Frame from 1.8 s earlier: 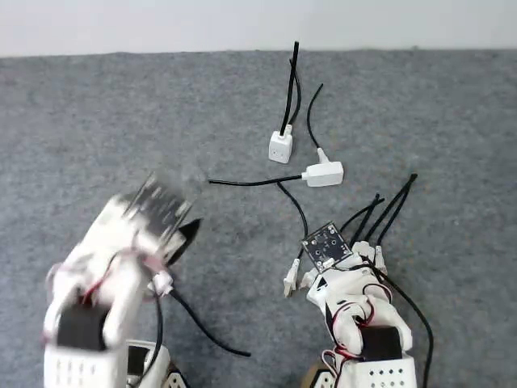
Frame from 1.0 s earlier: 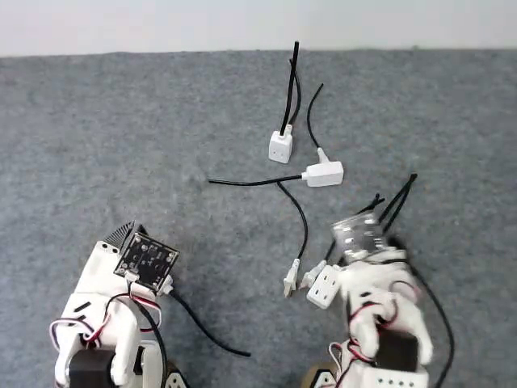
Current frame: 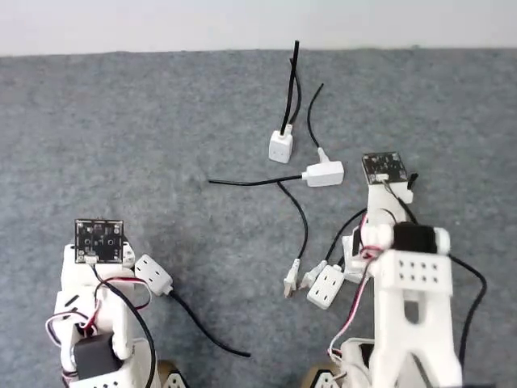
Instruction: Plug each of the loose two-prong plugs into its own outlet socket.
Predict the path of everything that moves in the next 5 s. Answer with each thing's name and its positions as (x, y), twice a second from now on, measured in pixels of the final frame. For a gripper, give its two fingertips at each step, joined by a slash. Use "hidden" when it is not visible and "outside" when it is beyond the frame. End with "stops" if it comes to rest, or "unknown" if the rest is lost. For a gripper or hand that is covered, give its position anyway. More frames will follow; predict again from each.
white outlet socket with black cord: (364, 250) (364, 250) (361, 250) (378, 236) (395, 223) (419, 214) (437, 235) (443, 261) (448, 270) stops
right gripper: (355, 240)/(400, 242) (347, 255)/(386, 262) (341, 259)/(370, 268) (359, 246)/(387, 255) (377, 233)/(405, 242) (400, 224)/(427, 233) (419, 244)/(446, 255) (424, 267)/(455, 278) (410, 268)/(444, 278) (383, 257)/(417, 264) (381, 259)/(404, 260)

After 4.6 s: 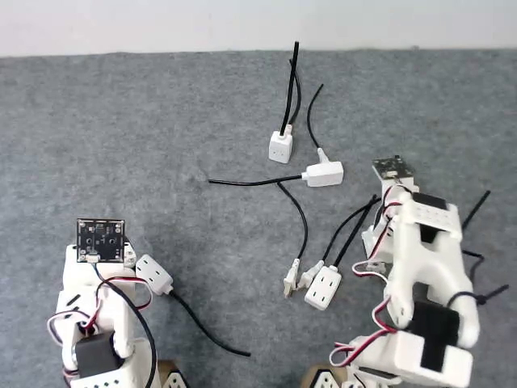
white two-prong plug with black cord: hidden (382, 235) (375, 229) (366, 184) (335, 113) (278, 106) (220, 139) (184, 167) (166, 187) (181, 228) (212, 271)
left gripper: (99, 220)/(105, 220) (99, 220)/(105, 220) (99, 220)/(105, 220) (99, 220)/(105, 220) (105, 216)/(110, 216) (145, 202)/(150, 203) (211, 198)/(216, 201) (234, 224)/(244, 233) (243, 239)/(259, 254) (241, 231)/(259, 245) (233, 217)/(250, 228)
right gripper: (378, 255)/(412, 261) (382, 260)/(402, 260) (382, 254)/(397, 250) (382, 210)/(394, 203) (361, 140)/(372, 129) (310, 133)/(321, 118) (264, 163)/(274, 145) (237, 188)/(246, 168) (226, 207)/(234, 186) (225, 226)/(232, 202) (232, 239)/(235, 212)

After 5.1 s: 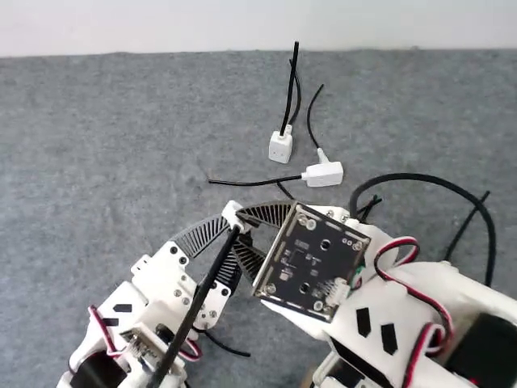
white two-prong plug with black cord: (212, 271) (212, 249) (222, 233) (313, 208) (404, 182) (441, 162) (396, 148) (341, 148) (273, 171) (218, 189) hidden
left gripper: (233, 215)/(249, 227) (235, 215)/(247, 224) (240, 215)/(250, 221) (212, 197)/(219, 201) (183, 178)/(189, 180) (171, 169)/(175, 169) (182, 172)/(186, 172) (201, 182)/(207, 184) (233, 203)/(242, 209) (256, 218)/(266, 226) (242, 209)/(250, 214)
right gripper: (233, 238)/(236, 213) (234, 233)/(239, 209) (242, 225)/(247, 202) (331, 211)/(338, 193) (420, 197)/(429, 183) (456, 183)/(466, 172) (414, 169)/(424, 157) (360, 168)/(370, 156) (289, 188)/(299, 173) (234, 207)/(244, 188) (240, 222)/(256, 190)

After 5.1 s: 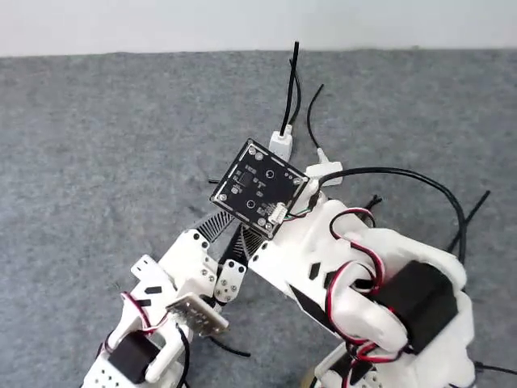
white two-prong plug with black cord: hidden (184, 232) hidden hidden hidden (186, 222) (186, 222) (186, 222) (186, 222) (178, 212) (169, 167)
left gripper: (239, 207)/(246, 212) (208, 181)/(215, 182) (154, 198)/(161, 198) (100, 215)/(107, 215) (72, 221)/(79, 221) (56, 219)/(62, 219) (40, 220)/(45, 220) (40, 220)/(45, 220) (44, 219)/(49, 219) (49, 214)/(54, 214) (74, 195)/(80, 195)
right gripper: (241, 226)/(258, 191) (276, 217)/(309, 196) (238, 232)/(269, 210) (200, 247)/(229, 224) (185, 253)/(214, 230) (189, 257)/(216, 233) (194, 261)/(216, 239) (194, 254)/(212, 238) (196, 249)/(207, 240) (193, 237)/(203, 228) (185, 196)/(196, 186)

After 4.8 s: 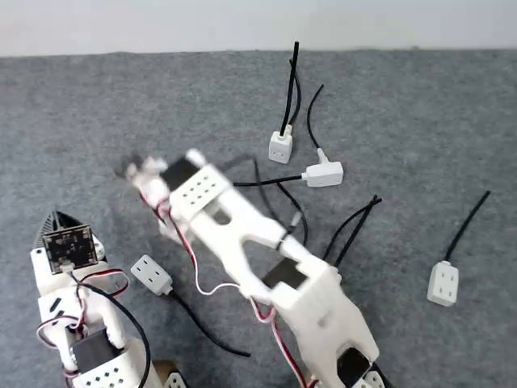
white two-prong plug with black cord: (174, 206) (162, 109) (129, 132) (109, 143) (114, 141) (123, 141) (128, 148) (132, 156) (131, 164) stops
left gripper: (52, 211)/(57, 211) (107, 172)/(114, 172) (162, 186)/(174, 188) (195, 205)/(210, 212) (200, 221)/(213, 229) (202, 231)/(215, 239) (211, 232)/(224, 241) (220, 233)/(234, 243) (216, 239)/(232, 252) (211, 238)/(228, 251) (214, 242)/(231, 255)
right gripper: (191, 230)/(201, 221) (176, 145)/(188, 133) (165, 179)/(176, 162) (162, 197)/(173, 179) (165, 197)/(175, 179) (171, 199)/(180, 181) (177, 208)/(187, 190) (184, 218)/(193, 199) (182, 224)/(192, 205) stops

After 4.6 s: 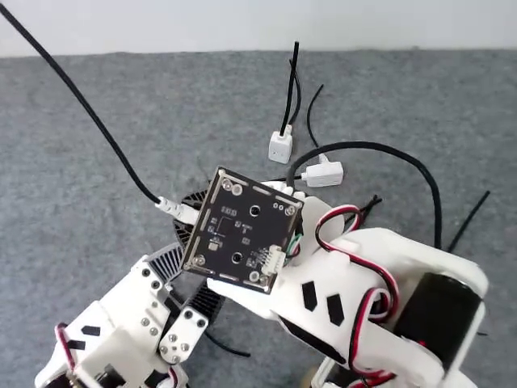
white two-prong plug with black cord: (128, 164) (132, 166) (136, 169) (138, 173) (141, 179) (145, 188) (143, 188) stops
left gripper: (210, 238)/(228, 251) (215, 244)/(232, 257) (219, 250)/(236, 263) (217, 247)/(233, 260) (212, 241)/(228, 253) (214, 244)/(230, 255) (228, 261)/(243, 272) (230, 263)/(244, 274) (227, 261)/(242, 272) (224, 257)/(239, 269) (219, 250)/(233, 262)
right gripper: (179, 223)/(189, 205) (180, 226)/(190, 208) (181, 229)/(190, 211) (183, 231)/(193, 213) (186, 234)/(196, 216) (189, 241)/(199, 223) stops

